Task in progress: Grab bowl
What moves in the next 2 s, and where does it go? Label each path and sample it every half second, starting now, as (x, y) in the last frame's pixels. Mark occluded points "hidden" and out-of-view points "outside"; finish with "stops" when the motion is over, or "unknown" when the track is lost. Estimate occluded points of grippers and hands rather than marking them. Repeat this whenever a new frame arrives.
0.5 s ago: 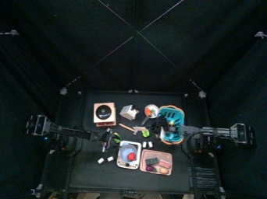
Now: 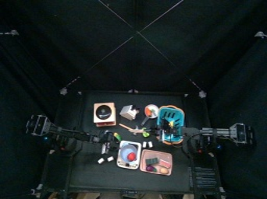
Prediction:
blue bowl: (129, 153) (129, 153) (129, 153) (126, 154) (123, 155)
red toy tomato: (131, 157) (131, 157) (131, 157) (126, 155) (120, 154)

